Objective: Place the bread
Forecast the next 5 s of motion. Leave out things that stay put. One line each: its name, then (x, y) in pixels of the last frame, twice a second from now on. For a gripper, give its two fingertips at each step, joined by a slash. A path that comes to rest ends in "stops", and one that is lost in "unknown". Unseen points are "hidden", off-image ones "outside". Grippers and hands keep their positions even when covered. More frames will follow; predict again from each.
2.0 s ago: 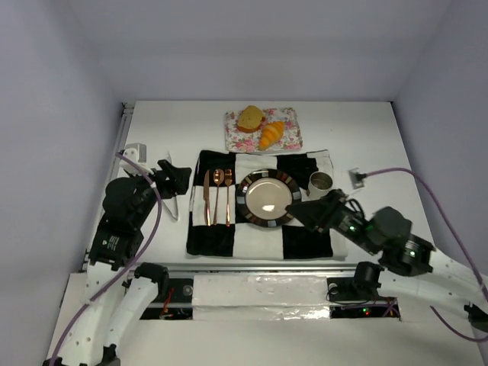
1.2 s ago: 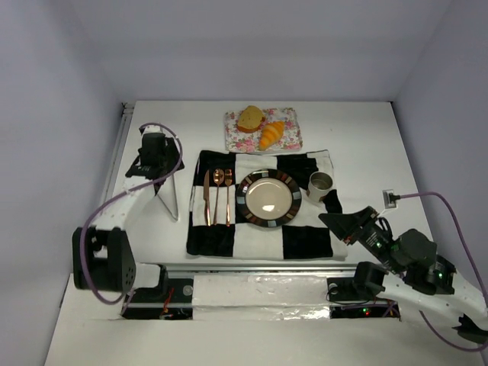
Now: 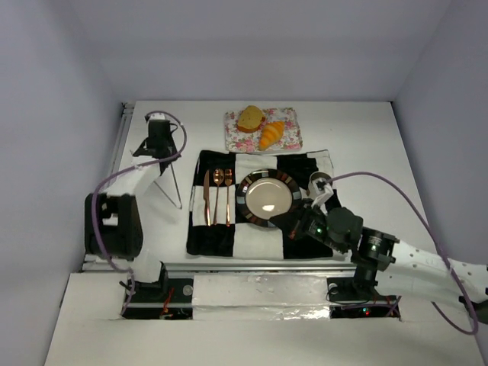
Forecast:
metal tongs: (163, 172) (185, 162) (201, 181) (209, 183) (223, 173) (256, 150) (277, 152) (278, 147) (279, 145) (286, 145) (285, 191)
croissant: (271, 134) (271, 134) (271, 134) (271, 134) (271, 134) (271, 134) (271, 134) (270, 134) (269, 134) (268, 129) (260, 172)
robot's left gripper: (170, 153)/(171, 153) (193, 141)/(193, 141) (206, 163)/(206, 163) (208, 169)/(208, 169) (210, 169)/(209, 181) (186, 161)/(204, 170) (186, 182)/(206, 188) stops
robot's right gripper: (269, 217)/(269, 217) (218, 203)/(232, 198) (193, 211)/(205, 205) (193, 210)/(195, 207) (210, 192)/(212, 191) (244, 166)/(252, 167) (274, 169)/(284, 170) (275, 157)/(288, 159) (275, 160)/(284, 161) (279, 159)/(284, 160) (279, 216)/(283, 216)

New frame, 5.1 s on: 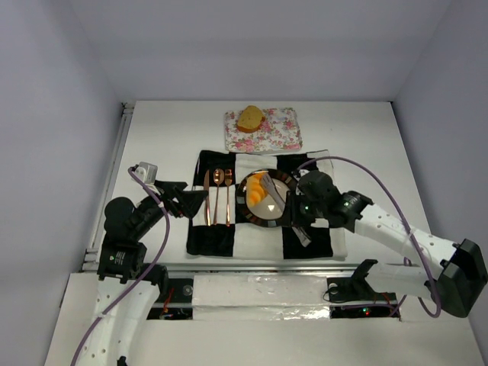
metal tongs: (284, 207) (279, 200) (275, 172) (271, 141) (265, 141) (271, 153) (290, 192) (305, 221) (305, 216) (308, 180) (360, 149)
bread slice: (250, 119) (250, 119) (250, 119) (250, 119) (253, 121) (259, 129) (270, 157) (281, 181) (282, 198) stops
robot's right gripper: (279, 223)/(284, 223) (274, 225)/(285, 225) (267, 188)/(277, 189) (263, 157)/(273, 160) (257, 155)/(263, 158) (263, 156)/(266, 157) (275, 215)/(277, 215) (295, 238)/(298, 239) (292, 244)/(303, 248) (292, 189)/(298, 191) (353, 151)/(358, 155)

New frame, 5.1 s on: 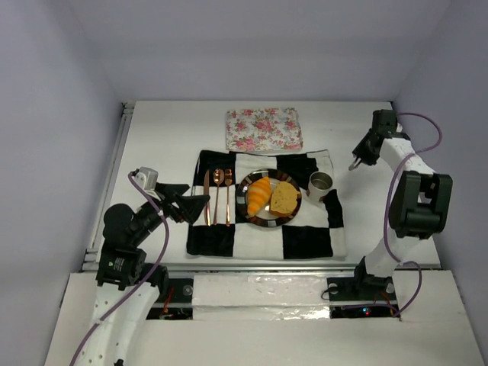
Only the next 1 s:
metal tongs: (370, 143) (367, 147) (364, 151)
robot's right gripper: (356, 156)/(361, 160) (353, 160)/(368, 166) (351, 142)/(371, 153)

